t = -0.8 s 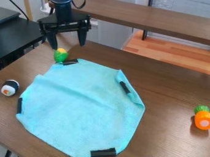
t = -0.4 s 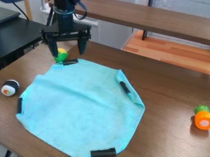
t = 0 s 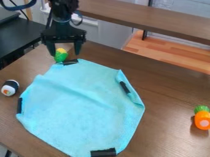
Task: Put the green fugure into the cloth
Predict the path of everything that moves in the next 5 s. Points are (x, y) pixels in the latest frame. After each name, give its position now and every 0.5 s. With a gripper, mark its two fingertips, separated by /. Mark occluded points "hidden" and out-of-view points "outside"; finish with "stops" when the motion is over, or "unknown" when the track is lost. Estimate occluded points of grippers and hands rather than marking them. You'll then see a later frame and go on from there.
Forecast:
green and yellow toy corn: (61, 55) (61, 55) (61, 55) (61, 55) (61, 55) (61, 55) (60, 55) (59, 46) (69, 63) (73, 84) (76, 104)
black robot gripper: (53, 56)/(77, 55) (49, 51)/(70, 50) (48, 51)/(69, 49) (48, 52)/(68, 51) (48, 55)/(67, 54) (50, 60)/(68, 59) (52, 61)/(67, 61) (50, 51)/(67, 51) (60, 67)/(77, 70) (62, 87)/(78, 94) (65, 107)/(79, 117)

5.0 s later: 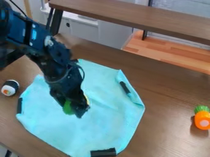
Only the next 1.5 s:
green and yellow toy corn: (76, 104) (77, 119) (81, 127) (84, 132)
black robot gripper: (65, 107)/(79, 117) (66, 119)/(77, 133) (71, 126)/(80, 141) (74, 126)/(84, 143)

